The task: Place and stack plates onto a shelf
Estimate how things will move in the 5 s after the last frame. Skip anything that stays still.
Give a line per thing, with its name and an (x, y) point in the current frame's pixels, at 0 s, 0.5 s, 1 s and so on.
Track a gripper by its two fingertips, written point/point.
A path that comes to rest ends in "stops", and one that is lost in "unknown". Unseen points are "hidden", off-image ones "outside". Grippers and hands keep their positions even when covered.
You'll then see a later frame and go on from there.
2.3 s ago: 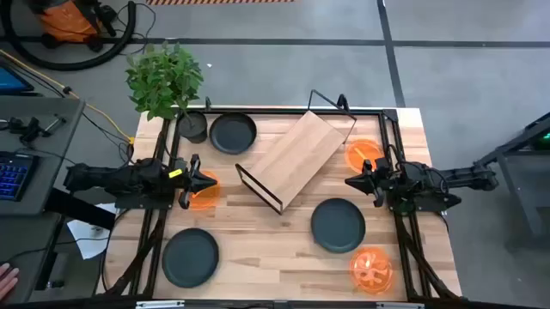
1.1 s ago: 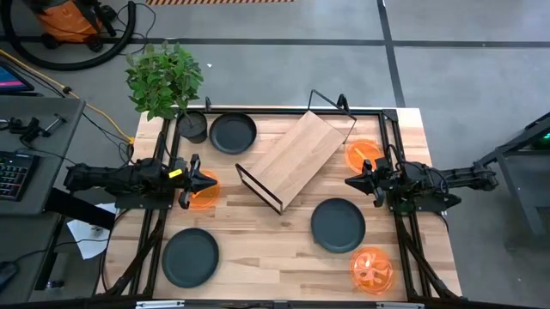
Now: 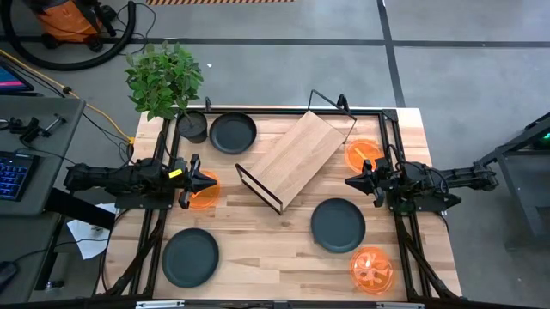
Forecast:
robot's right gripper: (346, 182)/(346, 182) (346, 182)/(346, 182) (346, 182)/(346, 182) (346, 182)/(346, 182) (346, 182)/(346, 182) (346, 182)/(346, 182) (347, 173)/(347, 173) (366, 135)/(366, 135) (356, 163)/(362, 164) (366, 177)/(373, 181) (362, 171)/(367, 176)

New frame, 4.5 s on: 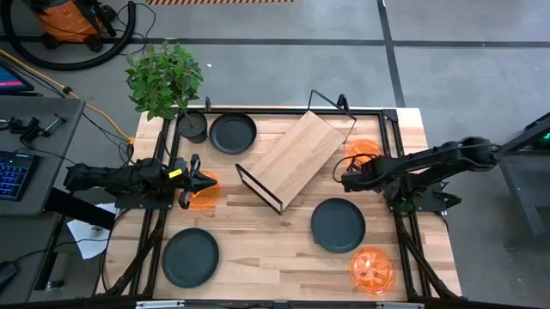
translucent orange plate: (364, 157) (362, 157) (360, 156) (357, 158) (352, 164) (344, 179) (332, 168) (321, 145) (314, 139) stops
robot's right gripper: (366, 177)/(373, 181) (362, 171)/(367, 176) (363, 171)/(367, 176) (365, 173)/(366, 173) (368, 173)/(368, 173) (362, 186)/(362, 186) (354, 173)/(354, 173) (336, 148)/(336, 148) (326, 148)/(326, 148) (329, 144)/(329, 144) (331, 144)/(331, 145)

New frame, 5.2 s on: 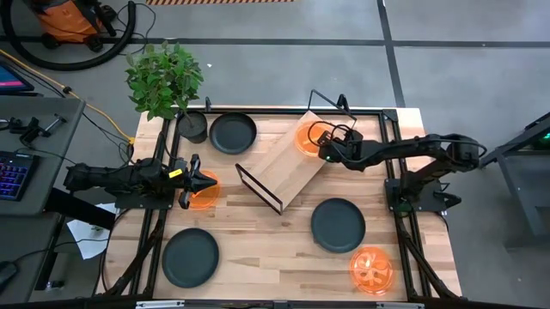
dark grey plate: (338, 225) (338, 225) (338, 225) (338, 225) (338, 225) (338, 225) (338, 225) (338, 225) (330, 232) (316, 185) (295, 165)
robot's left gripper: (216, 183)/(216, 183) (216, 183)/(216, 183) (216, 183)/(216, 183) (208, 167)/(208, 167) (205, 148)/(204, 150) (217, 149)/(215, 153) stops
robot's right gripper: (332, 143)/(334, 144) (333, 139)/(340, 142) (329, 176)/(333, 173) (331, 187)/(333, 182) (346, 200)/(351, 196) (354, 204)/(360, 198) (351, 210)/(357, 206) (348, 211)/(353, 207) (348, 218)/(348, 218) (339, 183)/(339, 183) (317, 170)/(317, 170)

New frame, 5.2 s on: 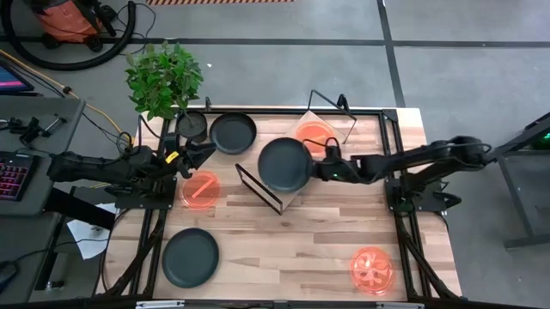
translucent orange plate: (199, 190) (199, 190) (199, 190) (199, 190) (199, 190) (199, 190) (199, 190) (200, 189) (200, 189) (210, 180) (243, 144)
robot's left gripper: (216, 145)/(215, 149) (216, 145)/(215, 149) (216, 145)/(215, 149) (216, 145)/(215, 148) (218, 147)/(218, 150) (212, 201)/(217, 204) (210, 201)/(217, 206) (208, 201)/(214, 206) (211, 202)/(212, 202) (215, 203)/(215, 203) (231, 142)/(231, 142)
robot's right gripper: (308, 169)/(308, 169) (303, 172)/(303, 172) (301, 167)/(307, 168) (317, 156)/(323, 155) (327, 149)/(333, 148) stops

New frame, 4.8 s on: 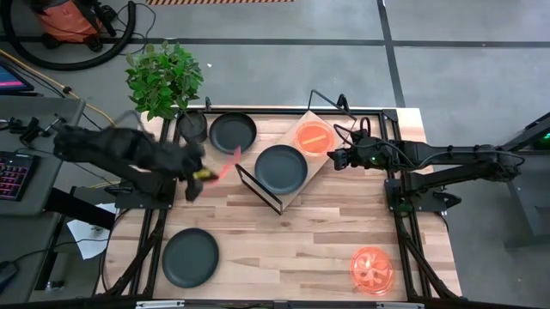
translucent orange plate: (225, 166) (270, 111) (309, 131) (317, 135) stops
robot's left gripper: (219, 176)/(219, 176) (261, 128)/(261, 128) (301, 142)/(301, 142) (311, 150)/(311, 150) (312, 148)/(312, 148) (312, 143)/(312, 150) (302, 137)/(304, 146) (264, 130)/(264, 139) (235, 125)/(236, 133) stops
robot's right gripper: (328, 153)/(335, 152) (325, 137)/(328, 135) (345, 121)/(346, 117) (339, 124)/(340, 120) (338, 124)/(339, 120) (338, 124)/(339, 120) (338, 125)/(339, 120) (334, 134)/(336, 130) (333, 135)/(335, 130) (342, 198)/(345, 196) (376, 241)/(382, 233)

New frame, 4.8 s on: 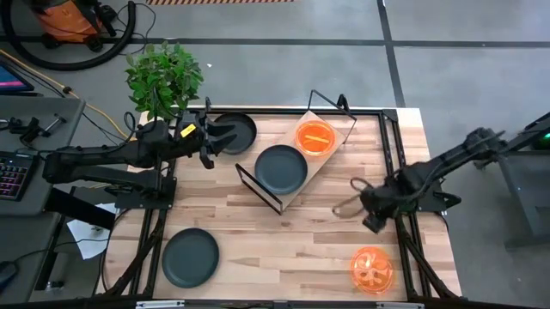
translucent orange plate: (371, 270) (371, 270) (371, 271) (365, 274) (345, 273) (315, 236) (313, 163) (316, 135) stops
robot's right gripper: (374, 228)/(380, 222) (376, 250)/(382, 244) (377, 257)/(382, 251) (379, 256)/(380, 255) (357, 272)/(357, 272) (328, 242)/(328, 242) (326, 159)/(326, 159) (334, 145)/(334, 145) (334, 140)/(334, 140) (331, 141)/(335, 143) (322, 136)/(330, 141)

